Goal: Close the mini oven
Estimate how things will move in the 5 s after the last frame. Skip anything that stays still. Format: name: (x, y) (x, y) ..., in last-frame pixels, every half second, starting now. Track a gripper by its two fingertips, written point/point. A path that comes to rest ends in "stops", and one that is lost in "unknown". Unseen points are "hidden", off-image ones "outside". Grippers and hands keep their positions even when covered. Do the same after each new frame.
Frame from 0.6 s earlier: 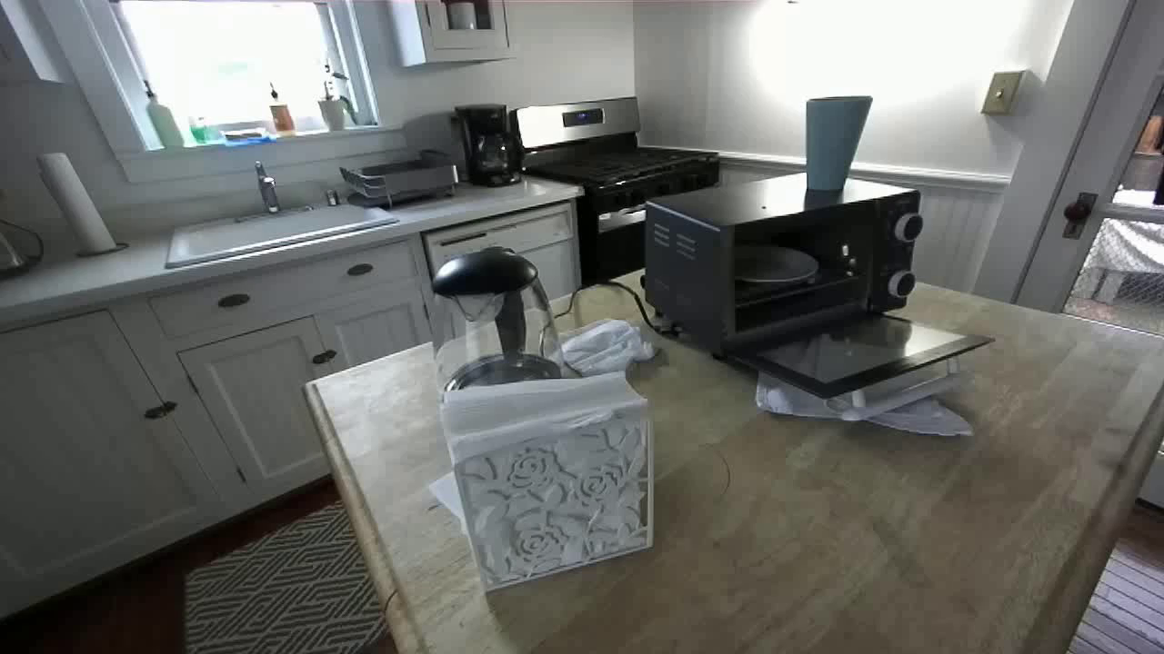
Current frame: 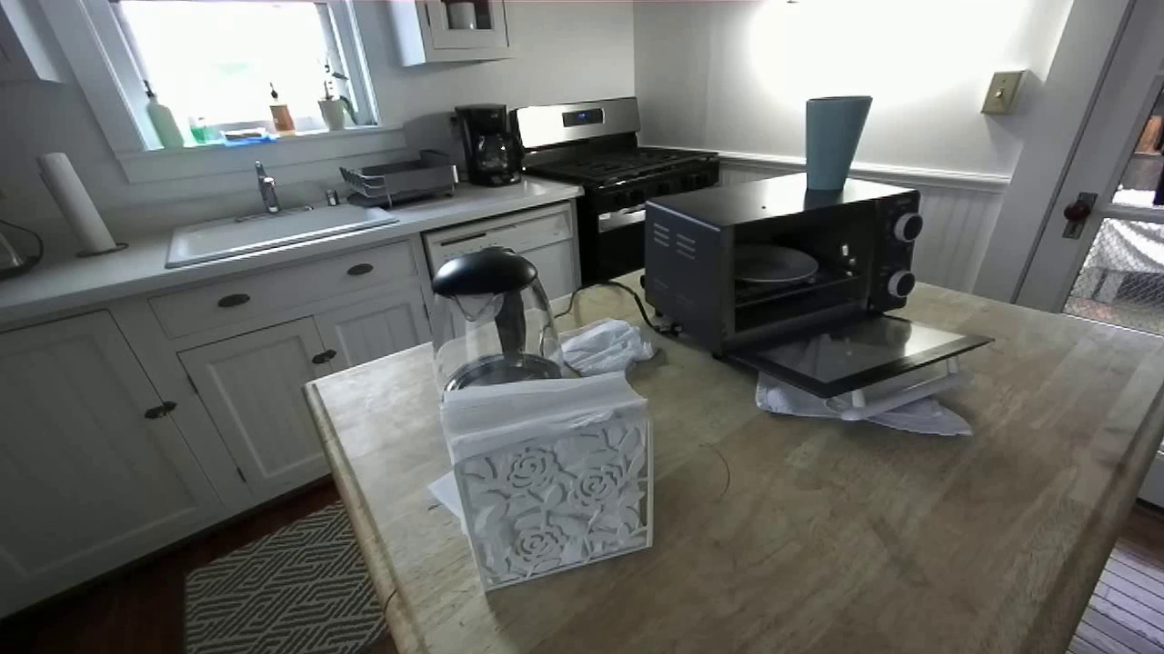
mini oven glass door: (858, 352) (858, 352) (858, 352) (858, 352) (858, 352) (858, 352) (858, 352) (858, 350) (858, 347) (854, 329) (843, 311)
gripper: outside (1104, 258)/(1090, 249) (1041, 304)/(998, 284) (1025, 314)/(979, 298) (1042, 316)/(993, 299) (1057, 330)/(1012, 314) (1014, 348)/(998, 340) (980, 358)/(980, 358) (974, 348)/(973, 348) (968, 319)/(968, 319) (940, 285)/(940, 285)

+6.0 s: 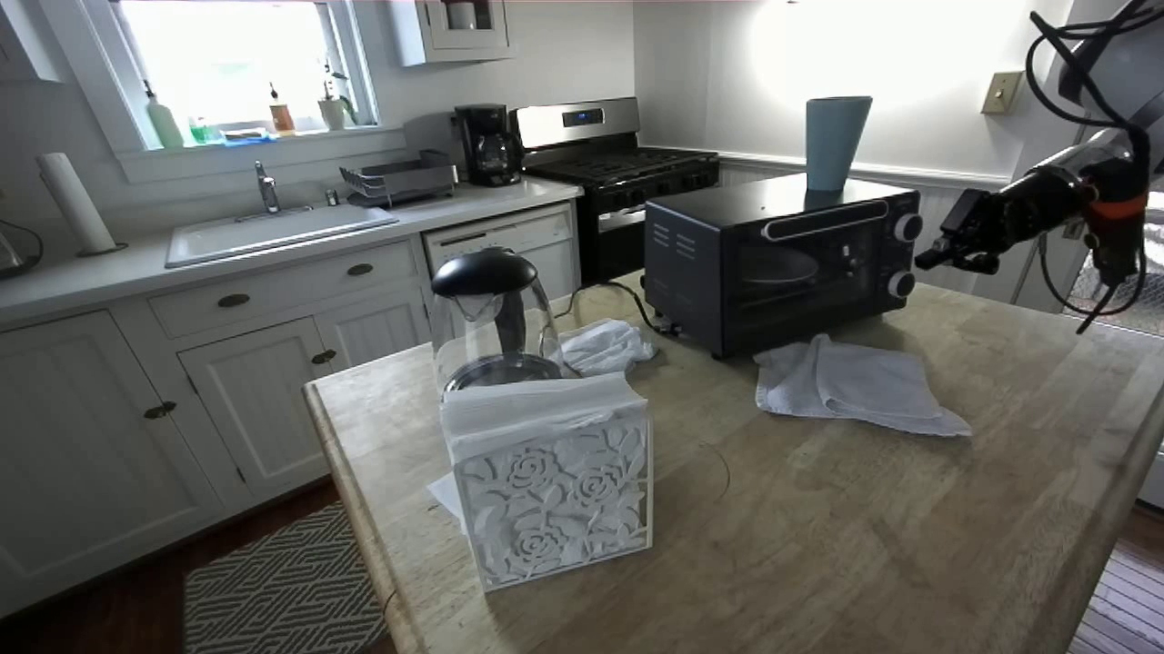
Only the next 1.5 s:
gripper: (922, 269)/(922, 269) (994, 247)/(992, 243) (1059, 182)/(1036, 160) (1114, 138)/(1062, 117)

